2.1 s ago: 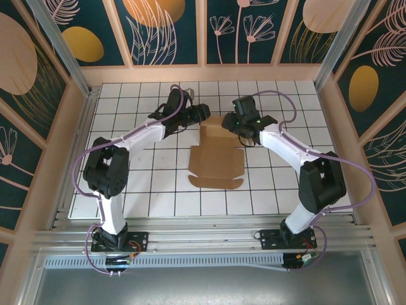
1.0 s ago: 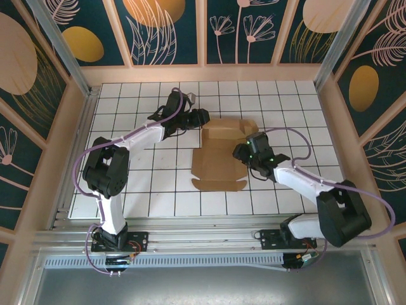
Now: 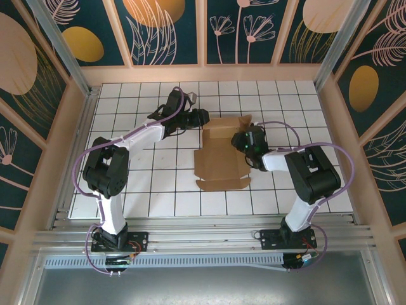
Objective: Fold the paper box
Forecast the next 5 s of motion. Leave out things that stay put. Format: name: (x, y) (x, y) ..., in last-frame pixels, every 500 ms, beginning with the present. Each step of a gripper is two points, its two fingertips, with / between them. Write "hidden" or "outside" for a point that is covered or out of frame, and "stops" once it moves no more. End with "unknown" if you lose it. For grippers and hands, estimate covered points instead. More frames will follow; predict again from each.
robot's left gripper: (202, 120)/(208, 118) (202, 120)/(208, 118) (202, 120)/(208, 118) (202, 120)/(208, 118) (201, 119)/(208, 117) (201, 119)/(208, 117) (192, 112)/(203, 110) (225, 148)/(234, 150) (238, 152)/(240, 152) (241, 162)/(243, 162) (239, 158)/(240, 158)
robot's right gripper: (235, 138)/(242, 141) (225, 138)/(232, 141) (230, 135)/(240, 139) (231, 113)/(242, 119) (238, 117)/(249, 123) (249, 129)/(259, 130) (250, 129)/(251, 129) (254, 128)/(254, 128) (255, 131)/(255, 131) (254, 135)/(255, 135) (249, 136)/(249, 136)

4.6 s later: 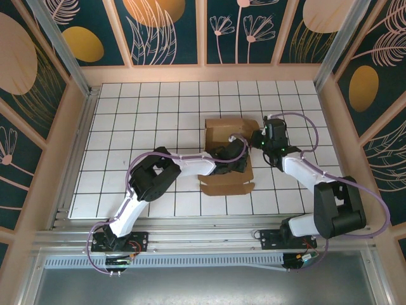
brown cardboard box: (227, 156) (224, 156) (220, 155) (217, 155) (219, 157) (223, 161) (223, 161) (224, 161) (225, 159) stops
robot's left gripper: (241, 162)/(242, 162) (239, 158)/(240, 158) (230, 158)/(235, 159) (206, 119)/(214, 118) (198, 118)/(207, 115) (190, 126)/(200, 121) (194, 139)/(202, 131) (197, 141)/(202, 134) (199, 140)/(204, 134) (197, 137)/(203, 131) (197, 136)/(203, 130)
robot's right gripper: (254, 135)/(254, 135) (246, 136)/(247, 137) (246, 139)/(246, 139) (246, 139)/(246, 140) (243, 140)/(243, 140) (242, 140)/(243, 140) (241, 140)/(242, 140) (239, 140)/(240, 140) (227, 143)/(230, 145) (220, 147)/(230, 146) (252, 140)/(267, 136)

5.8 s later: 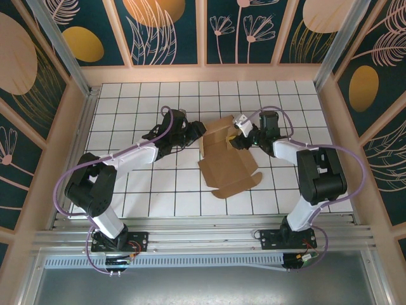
brown cardboard box: (226, 157) (228, 153) (229, 149) (233, 146) (240, 146) (248, 136) (250, 132) (248, 132) (248, 132) (248, 132) (220, 128)
robot's left gripper: (198, 134)/(204, 129) (199, 134)/(205, 129) (199, 133)/(205, 129) (198, 134)/(205, 128) (179, 113)/(193, 108) (161, 119)/(180, 124) (162, 123)/(181, 128) (174, 119)/(191, 127) (201, 135)/(211, 150) (205, 138)/(215, 155) (184, 128)/(202, 135)
robot's right gripper: (229, 139)/(235, 130) (231, 126)/(231, 126) (227, 123)/(227, 122) (226, 123)/(226, 123) (232, 121)/(233, 121) (232, 126)/(232, 125) (219, 147)/(216, 142) (218, 139)/(221, 128) (244, 150)/(255, 157) (240, 159)/(249, 166) (238, 147)/(240, 147)

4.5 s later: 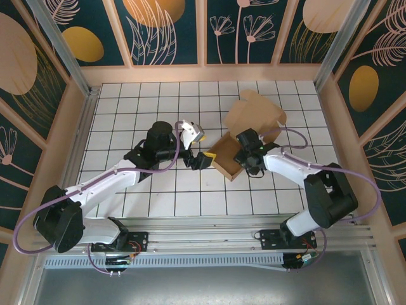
brown cardboard box: (248, 132) (220, 128) (216, 126) (216, 126) (216, 126) (214, 122) (216, 125) (218, 127) (218, 127) (214, 132) (213, 133)
robot's left gripper: (205, 138)/(215, 155) (185, 128)/(202, 135) (178, 123)/(196, 126) (178, 118)/(193, 116) (188, 120)/(194, 119) (193, 118)/(193, 118) (193, 118)/(193, 118) (196, 118)/(196, 118) (196, 118)/(196, 118) (190, 119)/(196, 125) (165, 105)/(170, 104)
robot's right gripper: (240, 159)/(249, 166) (238, 148)/(240, 147) (226, 134)/(240, 129) (238, 102)/(249, 99) (233, 112)/(237, 111) (231, 113)/(232, 112) (225, 118)/(235, 114) (233, 103)/(250, 88) (221, 106)/(224, 90) (219, 111)/(219, 108) (220, 111)/(220, 110)

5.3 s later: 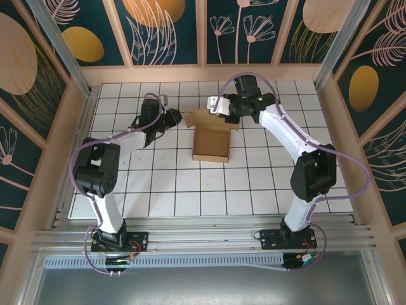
robot's left gripper: (179, 115)/(180, 114) (191, 124)/(191, 124) (195, 124)/(195, 124) (186, 132)/(188, 131) (174, 123)/(177, 122) (175, 114)/(185, 119) (174, 116)/(187, 125) (176, 130)/(188, 136) (181, 135)/(192, 139) (188, 128)/(193, 130) (190, 129)/(191, 130)
robot's right gripper: (218, 113)/(218, 112) (217, 114)/(217, 113) (217, 114)/(217, 113) (216, 121)/(217, 118) (214, 118)/(217, 103) (253, 123)/(264, 120) (237, 132)/(245, 124) (237, 127)/(239, 125) (234, 126)/(235, 124) (234, 125)/(234, 124) (230, 124)/(231, 123)

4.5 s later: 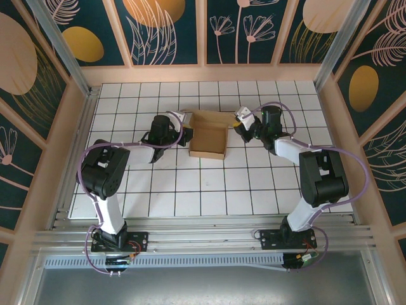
brown cardboard box: (209, 133) (210, 132) (211, 130) (211, 129) (210, 133) (209, 136) (208, 139) (208, 139) (208, 140) (208, 145) (210, 146)
robot's left gripper: (188, 128)/(193, 129) (190, 129)/(192, 129) (191, 128)/(192, 129) (192, 129)/(193, 129) (192, 134)/(195, 136) (186, 142)/(191, 144) (179, 134)/(183, 136) (168, 100)/(176, 95) (186, 125)/(192, 123) (186, 139)/(191, 137) (188, 141)/(193, 139)
robot's right gripper: (234, 125)/(234, 124) (230, 124)/(231, 123) (227, 116)/(228, 116) (226, 118)/(227, 118) (222, 132)/(223, 132) (223, 137)/(228, 137) (223, 131)/(232, 131) (233, 87)/(244, 91) (224, 124)/(234, 127) (223, 140)/(233, 141) (220, 139)/(229, 142)

